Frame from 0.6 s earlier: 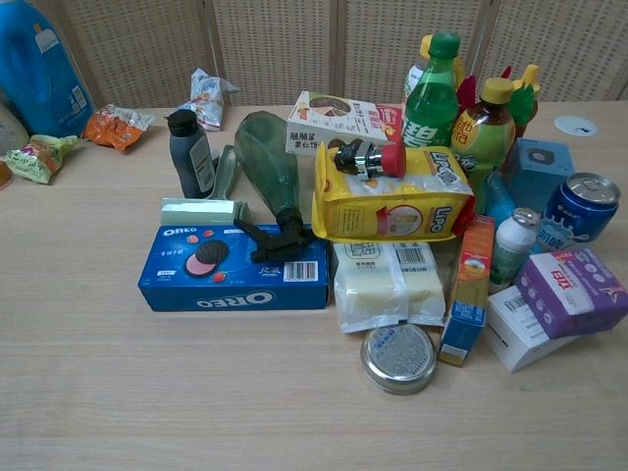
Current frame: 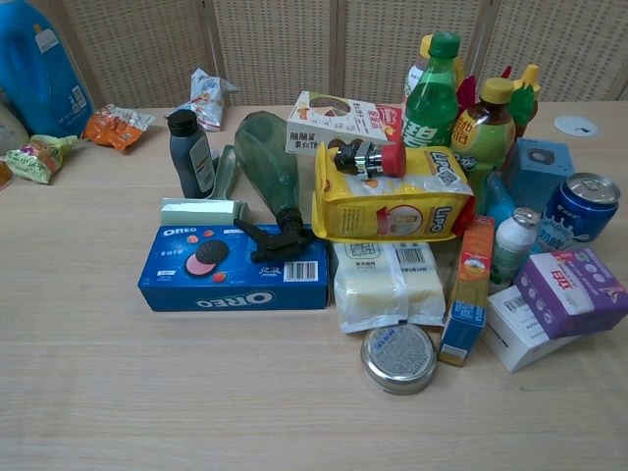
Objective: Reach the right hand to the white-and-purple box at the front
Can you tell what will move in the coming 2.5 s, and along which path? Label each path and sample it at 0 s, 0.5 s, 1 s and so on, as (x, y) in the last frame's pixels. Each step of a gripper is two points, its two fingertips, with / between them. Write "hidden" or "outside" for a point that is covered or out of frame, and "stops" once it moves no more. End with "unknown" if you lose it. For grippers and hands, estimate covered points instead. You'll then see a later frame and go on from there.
white-and-purple box: (574, 292) (574, 292) (574, 292) (575, 293) (583, 303) (624, 241)
robot gripper: outside (589, 212)/(626, 339) (565, 228)/(624, 359) (543, 221)/(592, 347) (552, 262)/(578, 339) outside

